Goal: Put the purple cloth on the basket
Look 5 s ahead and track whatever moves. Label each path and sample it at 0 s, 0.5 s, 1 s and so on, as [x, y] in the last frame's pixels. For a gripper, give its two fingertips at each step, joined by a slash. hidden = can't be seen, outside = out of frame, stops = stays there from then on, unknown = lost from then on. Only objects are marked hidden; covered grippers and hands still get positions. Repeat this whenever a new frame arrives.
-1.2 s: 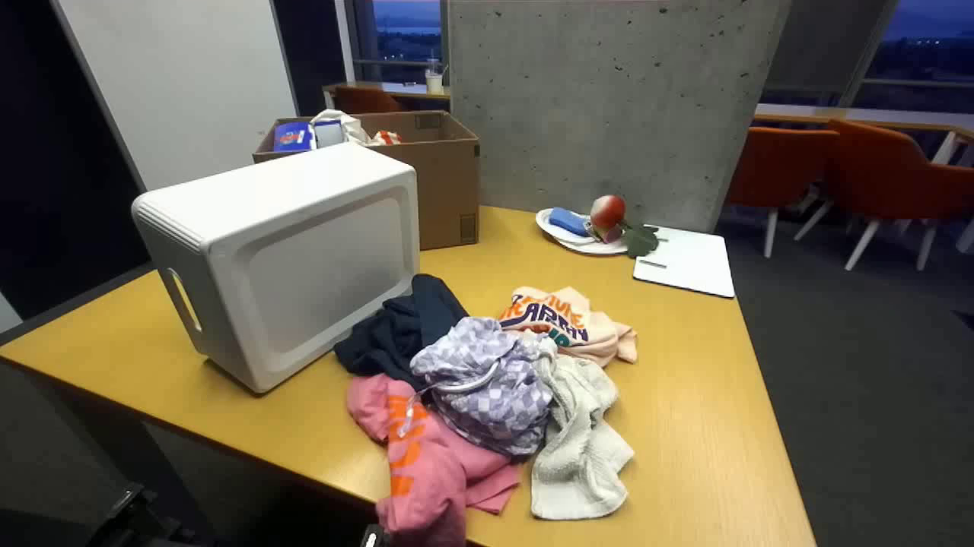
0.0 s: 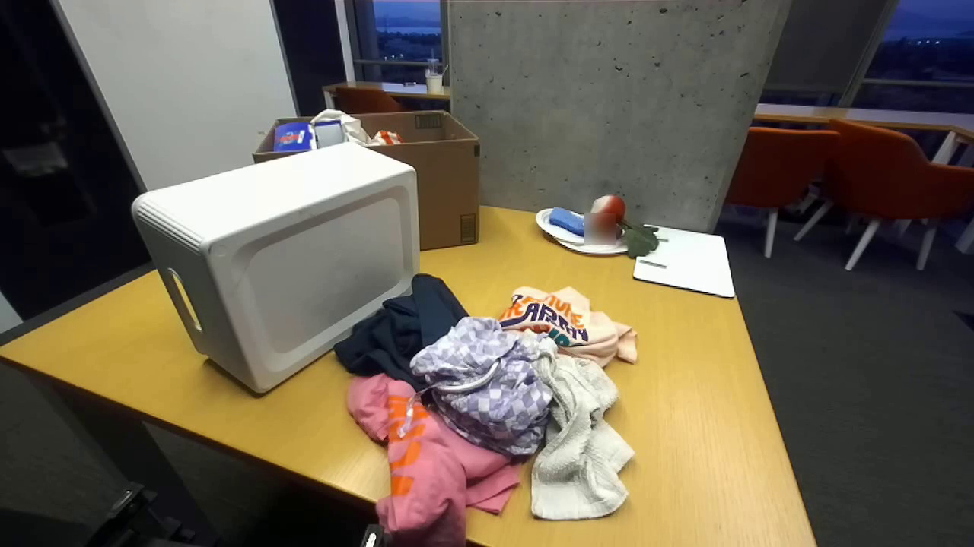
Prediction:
purple checkered cloth: [482, 383] [482, 383] [482, 383] [482, 383] [482, 383] [482, 383] [482, 383] [482, 386] [483, 386] [485, 359] [465, 277]
gripper: [63, 221]/[33, 198] [314, 285]/[287, 249] [476, 386]/[452, 330] [532, 394]/[510, 346] [526, 383]/[507, 339] [543, 337]/[521, 291] [503, 357]/[486, 309] [490, 378]/[473, 332] [481, 377]/[472, 354] [489, 295]/[488, 292] [460, 188]/[459, 186]

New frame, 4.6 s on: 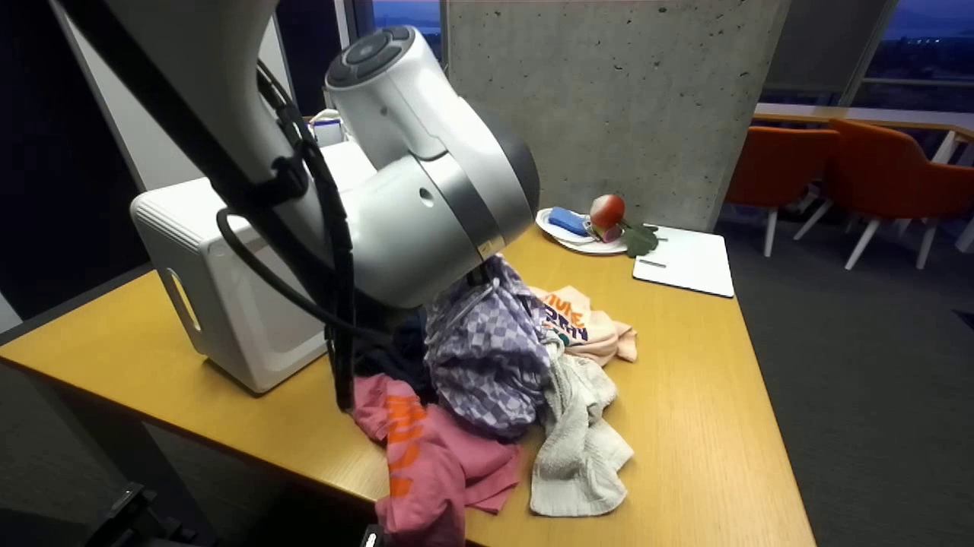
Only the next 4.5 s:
purple checkered cloth: [485, 345] [460, 260] [434, 151] [363, 99] [317, 94] [295, 111] [296, 136] [319, 146] [338, 150] [338, 150]
white knit towel: [575, 430] [566, 421] [544, 414] stops
gripper: [489, 271]/[488, 268] [450, 171]/[449, 168] [412, 46]/[411, 44] outside outside [251, 34]/[249, 33] [255, 97]/[252, 95] [301, 95]/[280, 94] [411, 106]/[383, 119] [484, 179]/[458, 184]

